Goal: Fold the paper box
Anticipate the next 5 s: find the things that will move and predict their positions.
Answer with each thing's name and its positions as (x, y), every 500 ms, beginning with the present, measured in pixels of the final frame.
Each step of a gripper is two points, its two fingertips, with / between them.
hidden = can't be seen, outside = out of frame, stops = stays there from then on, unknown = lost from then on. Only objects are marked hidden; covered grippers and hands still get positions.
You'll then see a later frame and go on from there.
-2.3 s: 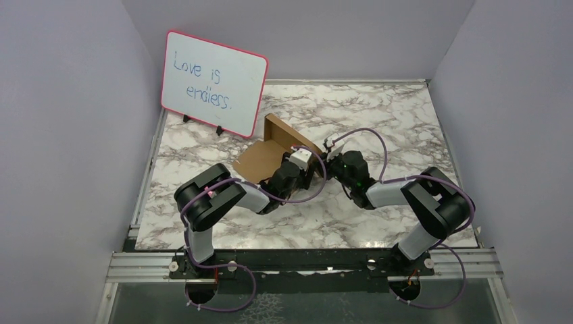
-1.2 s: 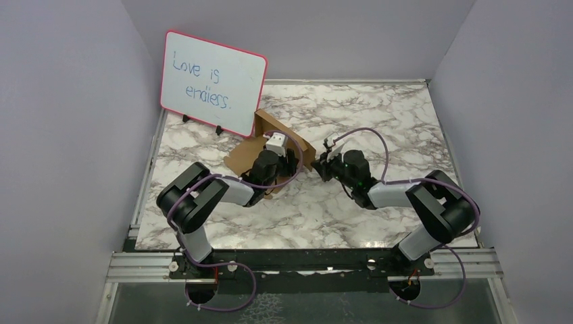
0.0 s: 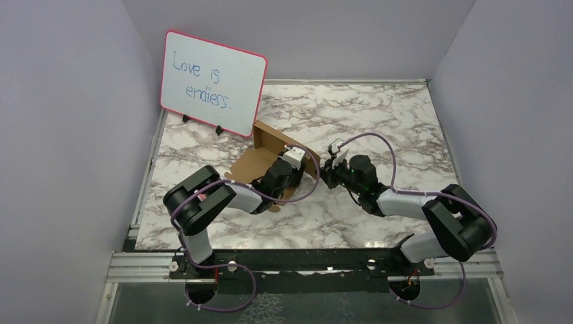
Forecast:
robot's left gripper: (292, 163)/(302, 168) (291, 166)/(299, 168) (293, 168)/(299, 170) (294, 168)/(301, 170) (287, 165)/(299, 168) (277, 166)/(287, 167) (279, 166)/(288, 167) (294, 177)/(303, 178) (289, 173)/(305, 177) (295, 165)/(309, 171) (289, 161)/(301, 163)
robot's right gripper: (316, 170)/(316, 170) (314, 170)/(316, 169) (305, 167)/(313, 161) (303, 156)/(306, 154) (303, 157)/(303, 157) (303, 162)/(305, 161) (308, 161)/(308, 161) stops

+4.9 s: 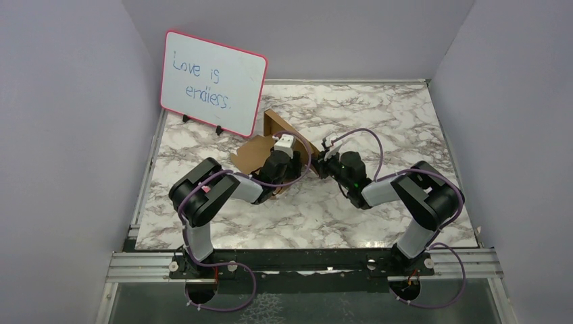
brown cardboard box: (277, 152) (276, 153) (275, 152) (275, 151) (276, 152) (281, 158) (285, 164) (289, 170) (290, 172) (291, 175) (290, 180)
robot's left gripper: (288, 160)/(300, 163) (291, 159)/(304, 161) (294, 150)/(310, 152) (296, 149)/(305, 151) (293, 148)/(304, 150) (279, 150)/(292, 153) (279, 162)/(291, 164) (299, 182)/(310, 185) (301, 185)/(312, 188) (289, 147)/(307, 153) (269, 133)/(291, 137)

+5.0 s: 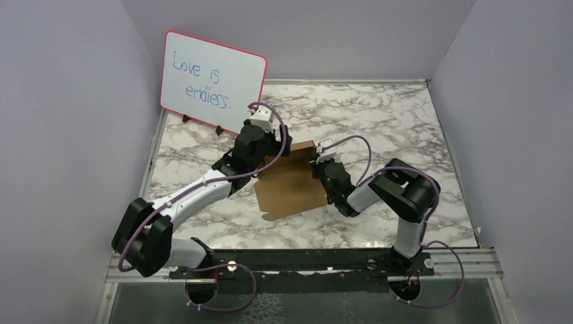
brown cardboard box: (290, 180) (288, 183) (287, 182) (286, 182) (283, 184) (281, 188) (275, 193) (283, 192) stops
robot's left gripper: (270, 133)/(291, 138) (282, 141)/(301, 147) (284, 140)/(302, 147) (286, 139)/(303, 145) (287, 140)/(302, 145) (285, 144)/(297, 148) (282, 148)/(294, 151) (282, 149)/(293, 152) (282, 150)/(294, 153) (283, 149)/(298, 153) (285, 142)/(301, 144)
robot's right gripper: (311, 155)/(311, 155) (308, 156)/(308, 156) (307, 158)/(308, 157) (308, 164)/(312, 162) (306, 168)/(310, 165) (307, 170)/(311, 167) (304, 175)/(306, 173) (301, 160)/(301, 159) stops

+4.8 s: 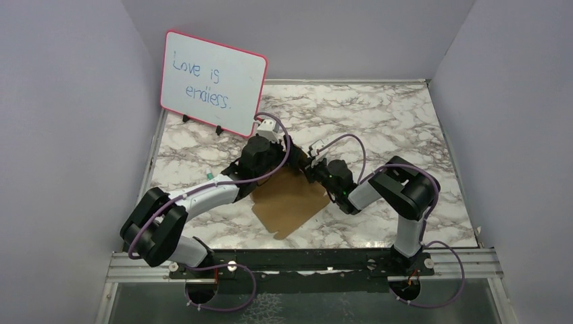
robot's right gripper: (298, 161)/(298, 161) (296, 162)/(297, 162) (296, 162)/(296, 162) (295, 163)/(297, 161) (298, 166)/(301, 163) (294, 173)/(297, 169) (303, 169)/(306, 163) (307, 166)/(311, 158) (302, 170)/(306, 163) (307, 162)/(313, 154) (303, 167)/(309, 159)

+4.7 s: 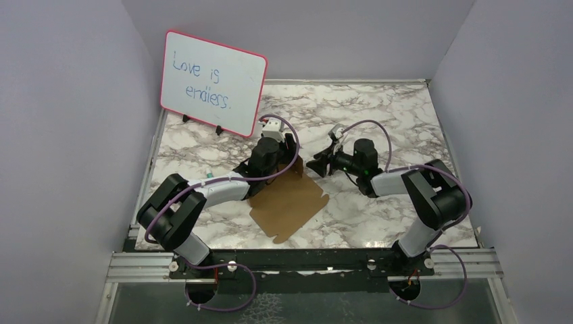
robot's left gripper: (286, 144)/(299, 145) (287, 144)/(299, 145) (288, 145)/(300, 146) (291, 147)/(302, 148) (291, 148)/(303, 149) (281, 149)/(294, 150) (283, 154)/(295, 154) (285, 152)/(295, 151) (285, 155)/(295, 154) (285, 157)/(295, 156) (267, 155)/(283, 154)
robot's right gripper: (307, 163)/(313, 156) (300, 168)/(306, 160) (292, 169)/(298, 161) (289, 165)/(292, 160) (288, 161)/(290, 159) (288, 159)/(289, 158) (288, 159)/(288, 158) (287, 157)/(288, 156) (290, 155)/(291, 155) (291, 157)/(294, 155) (295, 160)/(300, 157)

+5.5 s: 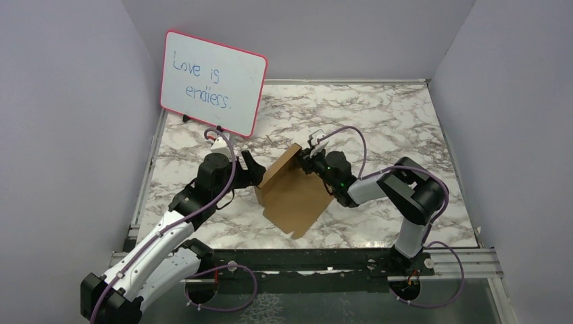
brown cardboard box: (293, 190) (298, 184) (296, 179) (298, 180) (290, 180) (289, 180) (287, 181) (287, 181) (282, 182) (278, 183) (276, 184)
robot's left gripper: (246, 170)/(264, 168) (241, 172)/(260, 169) (247, 171)/(265, 168) (253, 168)/(268, 166) (252, 163)/(261, 162) (248, 161)/(262, 161) (252, 158)/(266, 159) (254, 156)/(265, 158) (256, 154)/(263, 155) (254, 152)/(257, 152) (252, 153)/(255, 153)
robot's right gripper: (296, 152)/(298, 150) (317, 153)/(319, 153) (320, 155)/(323, 154) (319, 155)/(324, 154) (315, 164)/(320, 163) (305, 150)/(317, 144) (283, 147)/(293, 138) (284, 153)/(293, 144) (283, 157)/(289, 149) (282, 162)/(288, 155) (282, 162)/(288, 155)

